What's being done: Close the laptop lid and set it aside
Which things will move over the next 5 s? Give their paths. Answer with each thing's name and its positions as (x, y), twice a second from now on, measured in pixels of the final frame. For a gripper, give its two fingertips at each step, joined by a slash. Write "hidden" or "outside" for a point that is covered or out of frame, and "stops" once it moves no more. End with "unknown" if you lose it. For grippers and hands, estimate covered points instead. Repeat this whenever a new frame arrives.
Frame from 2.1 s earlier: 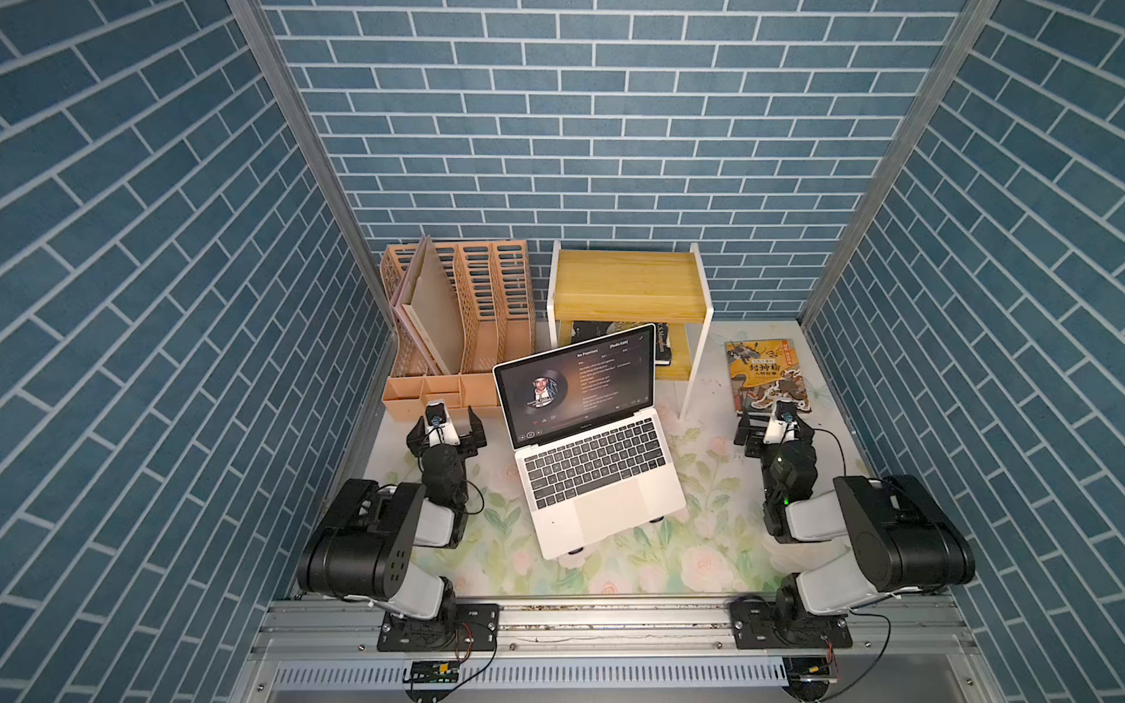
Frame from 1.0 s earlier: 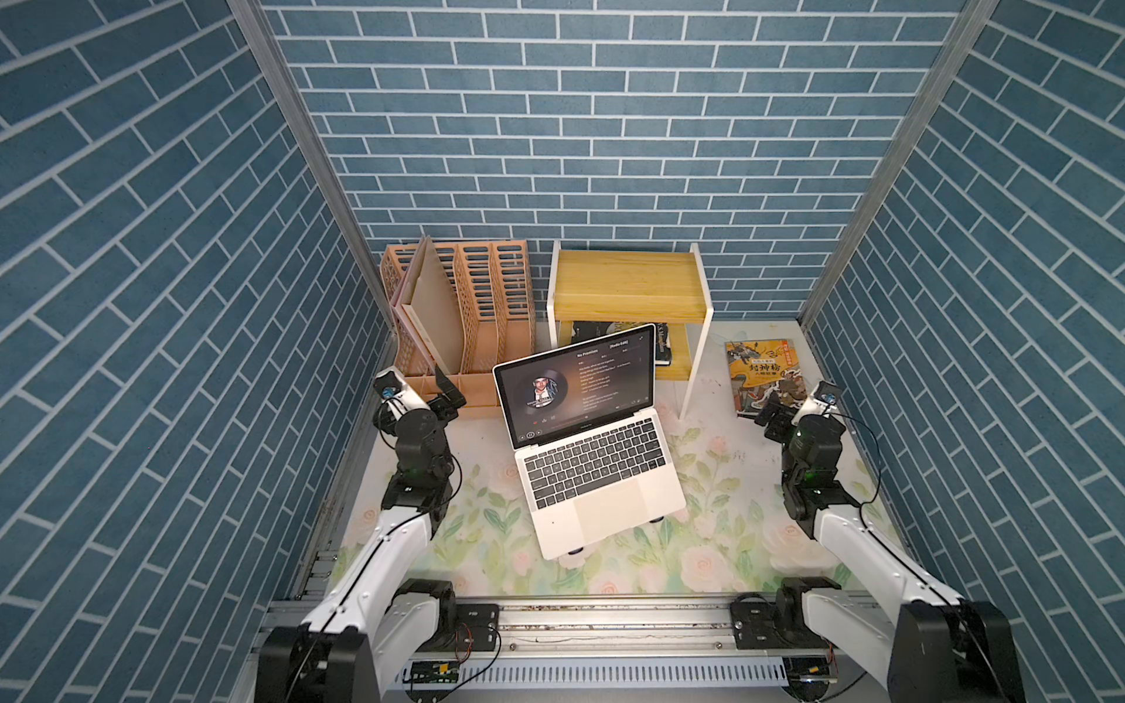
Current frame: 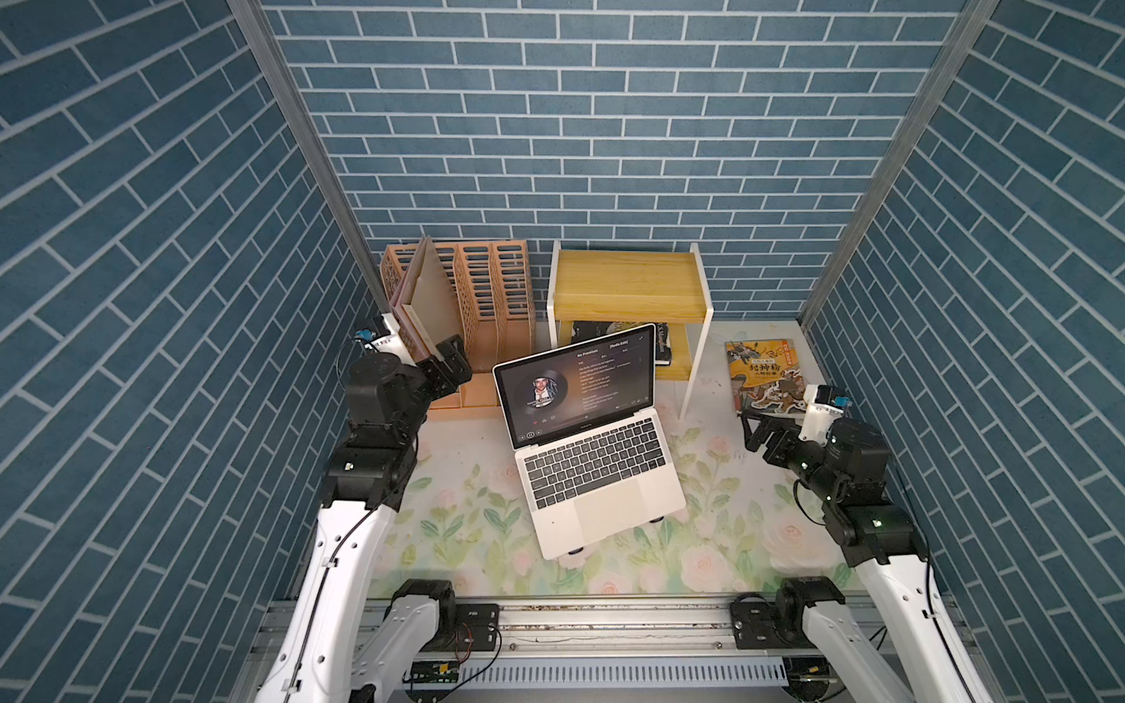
robot's left gripper: (412, 357)/(458, 338) (440, 315)/(485, 302) (496, 315)/(522, 314) (518, 326)/(536, 327) (530, 339)/(547, 341) (541, 347)/(557, 349) (537, 339)/(553, 339) (544, 333)/(556, 334) (543, 340)/(555, 341) (546, 349)/(557, 350) (556, 361)/(568, 361)
robot's right gripper: (743, 413)/(782, 425) (690, 457)/(723, 456) (658, 495)/(678, 489) (629, 502)/(643, 496) (622, 499)/(634, 494) (617, 495)/(629, 490) stops

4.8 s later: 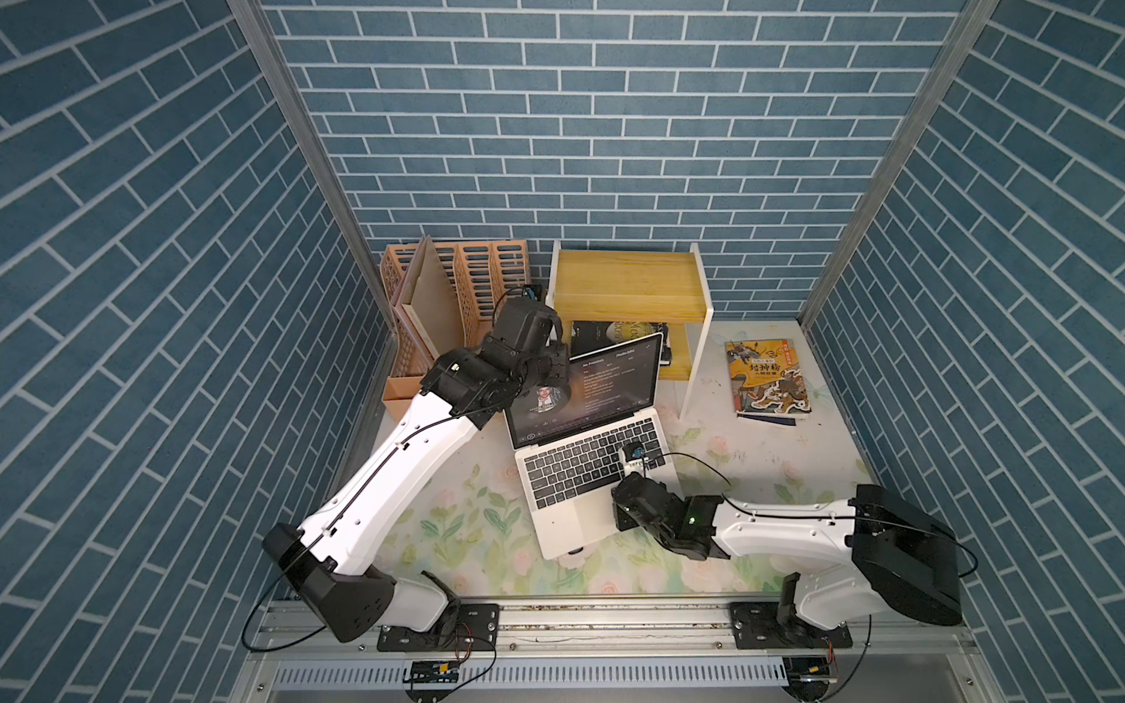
silver laptop: (591, 443) (592, 446) (596, 460) (600, 475) stops
robot's left gripper: (550, 354)/(561, 355) (564, 363)/(576, 364) (571, 381)/(583, 382) (582, 424)/(594, 426) (583, 441)/(595, 442) (583, 447)/(596, 448) (581, 461)/(597, 461) (575, 463)/(594, 462) (564, 465)/(585, 463) (551, 470)/(576, 465) (527, 471)/(562, 461)
robot's right gripper: (612, 492)/(624, 489) (611, 492)/(624, 489) (609, 491)/(624, 488) (614, 494)/(631, 491) (629, 495)/(649, 493) (692, 493)/(715, 501) (723, 461)/(752, 472) (687, 431)/(721, 433) (625, 450)/(651, 443) (619, 476)/(642, 468) (617, 488)/(641, 479)

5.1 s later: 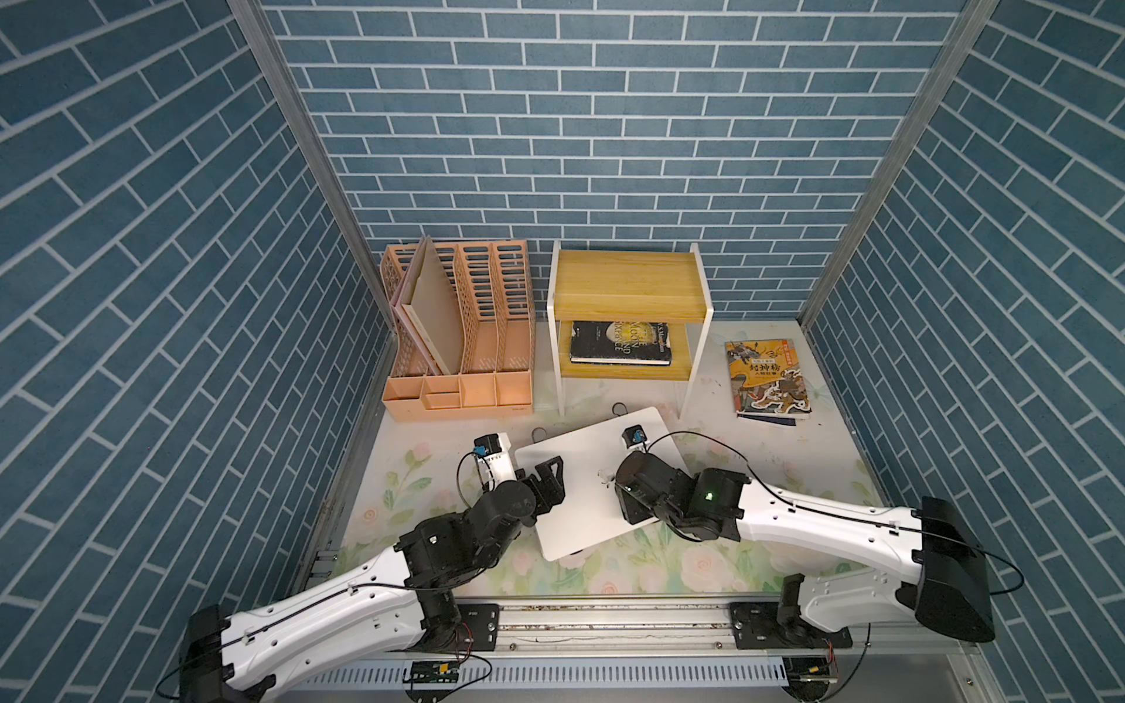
robot's left gripper: (525, 471)/(561, 460) (503, 483)/(539, 467) (511, 489)/(549, 475) (518, 478)/(554, 463) (520, 485)/(553, 469) (525, 501)/(557, 485) stops
robot's right gripper: (616, 489)/(640, 480) (612, 493)/(636, 485) (614, 495)/(639, 487) (646, 460)/(685, 455) (662, 458)/(692, 456) (652, 464)/(675, 459) (652, 465)/(672, 458) (649, 467)/(664, 460) stops

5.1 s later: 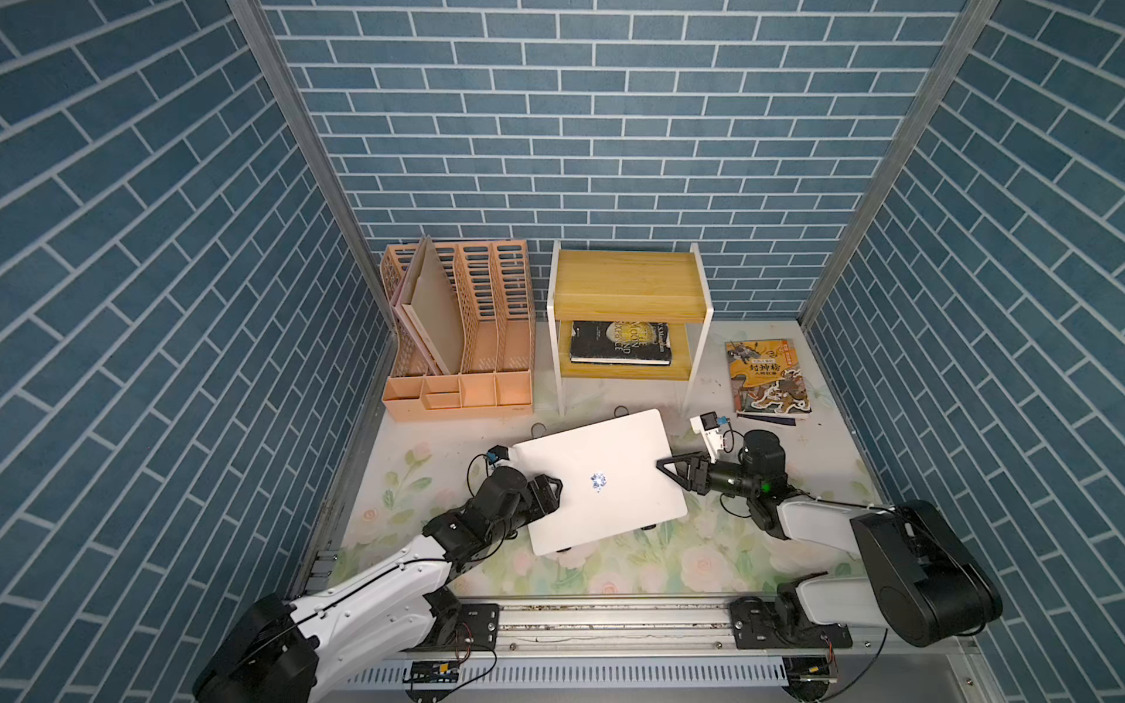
silver laptop: (598, 483) (596, 482) (596, 482) (591, 480) (598, 469) (636, 417) (701, 323) (676, 301) (654, 293) (661, 277) (644, 280)
robot's left gripper: (533, 498)/(561, 484) (530, 498)/(560, 484) (529, 498)/(560, 484) (512, 482)/(547, 465) (481, 453)/(517, 434) (446, 430)/(481, 417) (442, 428)/(474, 418) (451, 430)/(484, 419) (452, 430)/(485, 418) (447, 431)/(479, 418) (442, 433)/(474, 419)
robot's right gripper: (656, 464)/(661, 462) (651, 464)/(655, 461) (641, 468)/(645, 465) (638, 470)/(639, 469) (647, 463)/(648, 461) (685, 430)/(685, 429) (760, 356)/(758, 356) (727, 320)/(726, 325) (673, 318)/(673, 323) (670, 304)/(669, 310) (644, 309)/(644, 316)

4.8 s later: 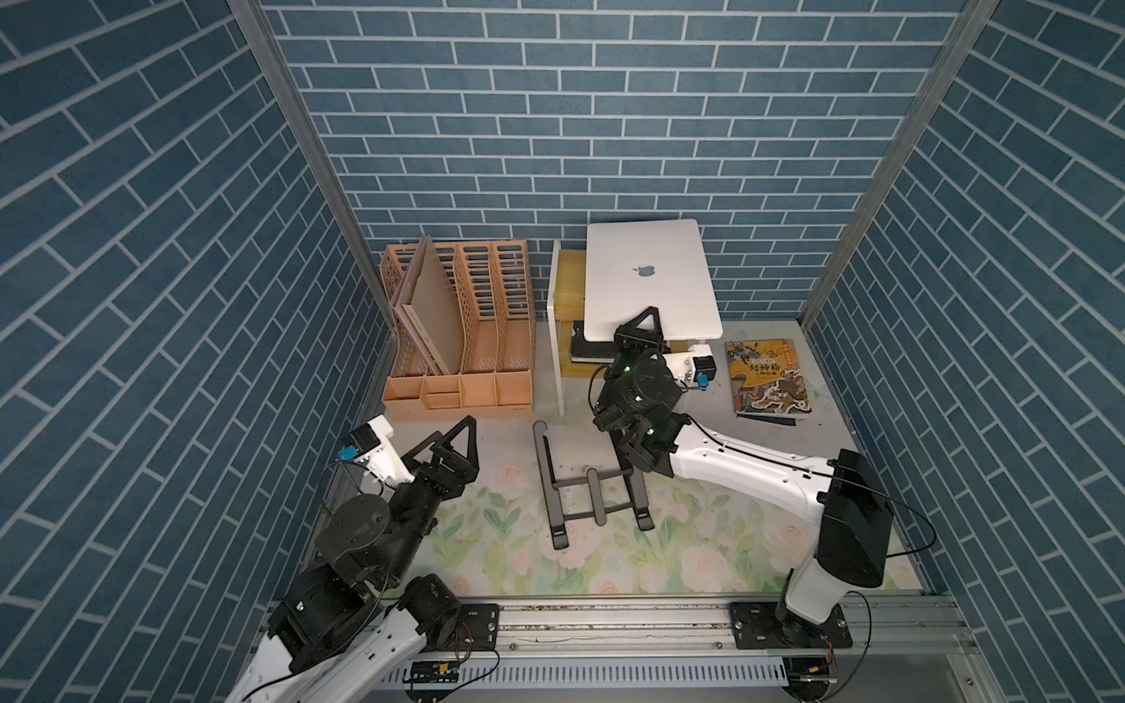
silver laptop: (650, 279) (635, 281) (629, 285) (624, 289) stops
robot's right gripper: (653, 308)/(652, 315) (636, 308)/(636, 314) (630, 309)/(629, 320) (623, 308)/(623, 327) (620, 299)/(620, 322) (622, 288)/(621, 316) (615, 280)/(616, 314) (623, 292)/(631, 329) (625, 332)/(646, 361) (678, 396)/(708, 399) (750, 402)/(801, 419)

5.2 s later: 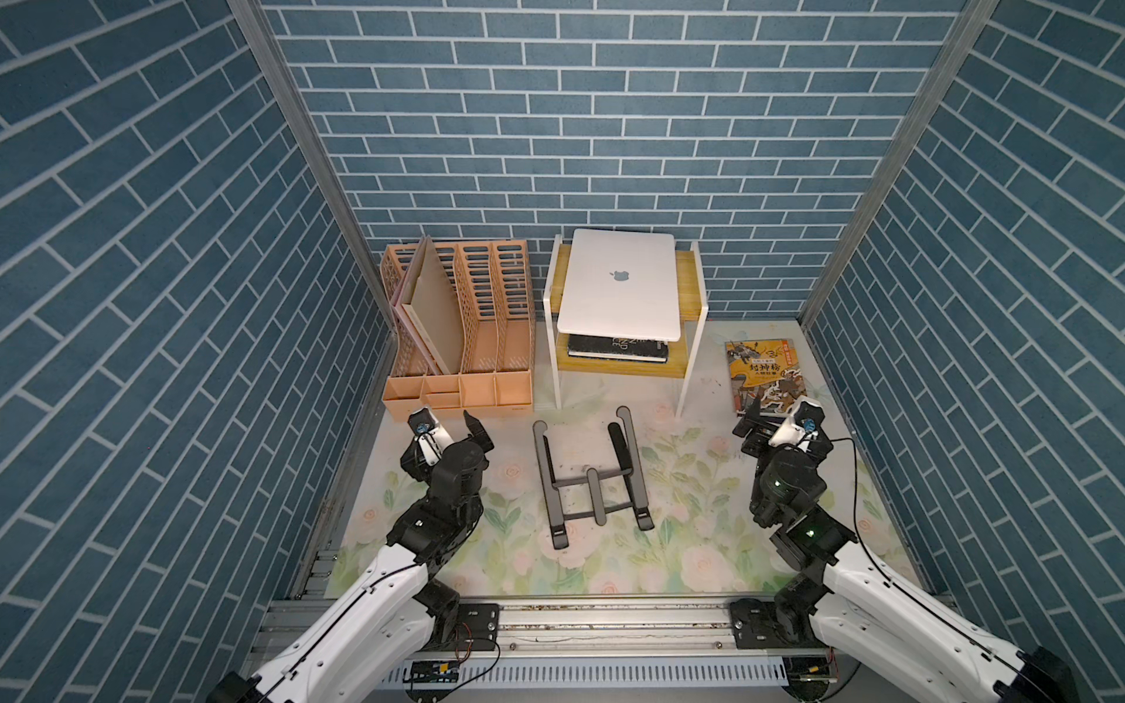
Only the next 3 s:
robot's left gripper: (418, 437)/(466, 413) (388, 473)/(432, 443) (403, 443)/(448, 421) (415, 425)/(461, 411) stops
robot's right gripper: (758, 398)/(811, 418) (772, 405)/(821, 424) (766, 421)/(813, 437) (753, 412)/(801, 421) (745, 409)/(791, 413) stops

